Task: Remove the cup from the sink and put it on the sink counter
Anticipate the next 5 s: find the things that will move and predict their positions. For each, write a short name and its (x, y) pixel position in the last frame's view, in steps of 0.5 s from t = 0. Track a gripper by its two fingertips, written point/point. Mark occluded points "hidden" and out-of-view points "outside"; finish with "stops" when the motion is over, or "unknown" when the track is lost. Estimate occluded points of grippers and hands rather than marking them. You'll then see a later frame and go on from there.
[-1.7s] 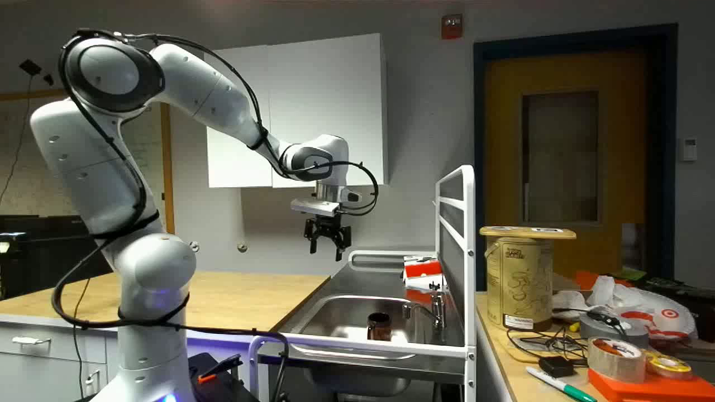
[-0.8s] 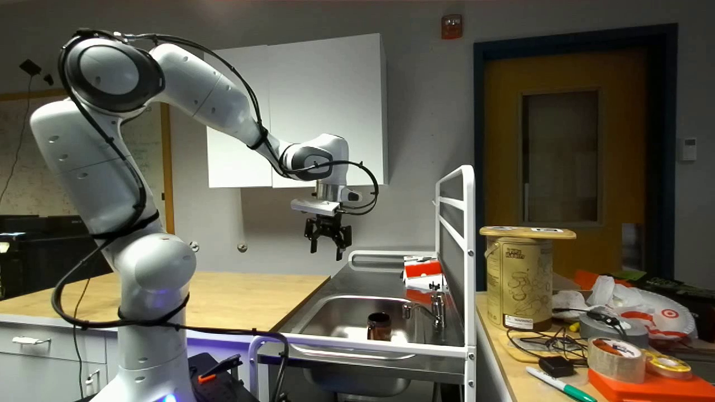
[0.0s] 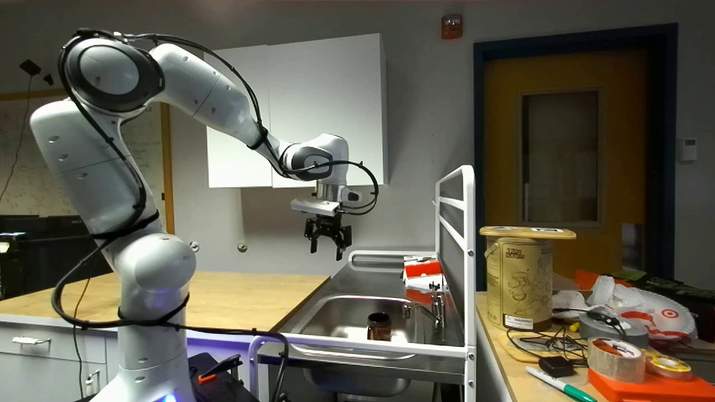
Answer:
gripper: (339, 260)/(315, 253) (338, 261)/(314, 254) (344, 261)/(321, 255) (359, 269)/(341, 264) (374, 277)/(359, 271) (386, 288)/(372, 280) (392, 308)/(378, 299) (394, 320)/(380, 311) (399, 332)/(384, 322) (398, 339)/(387, 330) (393, 336)/(390, 334)

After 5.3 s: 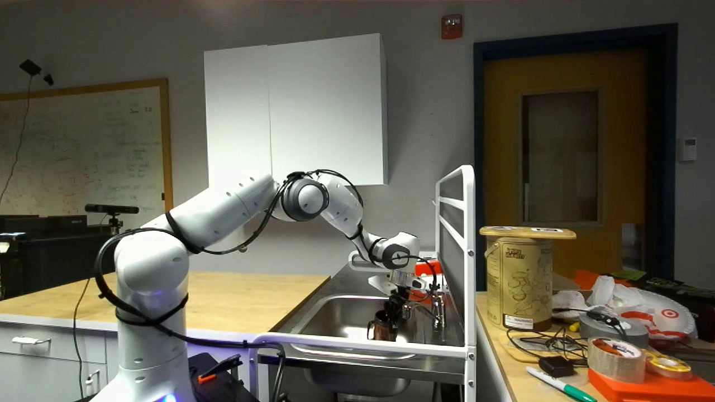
copper mug: (384, 327) (381, 325) (377, 320) (373, 308) (366, 284) (358, 272) (355, 275) (352, 280) stops
gripper: (392, 334)/(391, 333) (391, 334)/(389, 333) (384, 325)/(383, 324) (381, 313)/(380, 312) (373, 284)/(372, 283) (367, 270)/(365, 269) (363, 273)/(361, 273) (360, 277)/(358, 277) (359, 277)/(357, 277) (361, 277)/(357, 277) (365, 274)/(353, 275)

